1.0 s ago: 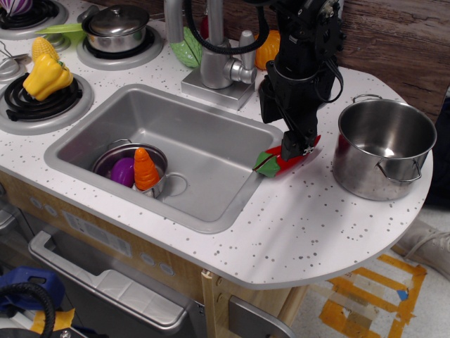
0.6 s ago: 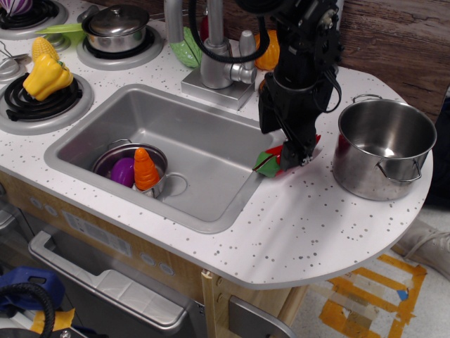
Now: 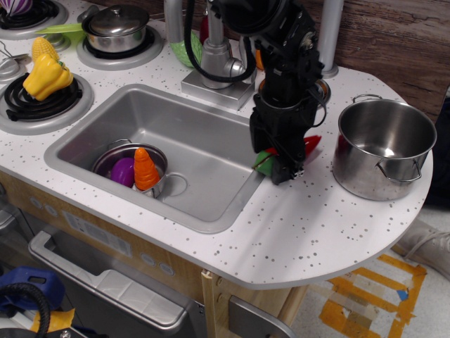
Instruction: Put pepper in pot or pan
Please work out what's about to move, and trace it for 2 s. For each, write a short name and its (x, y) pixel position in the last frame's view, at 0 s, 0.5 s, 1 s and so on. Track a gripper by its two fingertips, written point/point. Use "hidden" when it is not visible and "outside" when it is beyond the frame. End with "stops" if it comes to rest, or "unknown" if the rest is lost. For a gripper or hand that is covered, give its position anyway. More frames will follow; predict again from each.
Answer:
red chili pepper with green stem: (286, 156) (290, 153) (309, 114) (349, 105) (378, 98)
black robot gripper: (259, 151)/(278, 182) (261, 153)/(280, 180) (274, 113)/(295, 143) (311, 105)/(333, 138) (340, 100)/(361, 132)

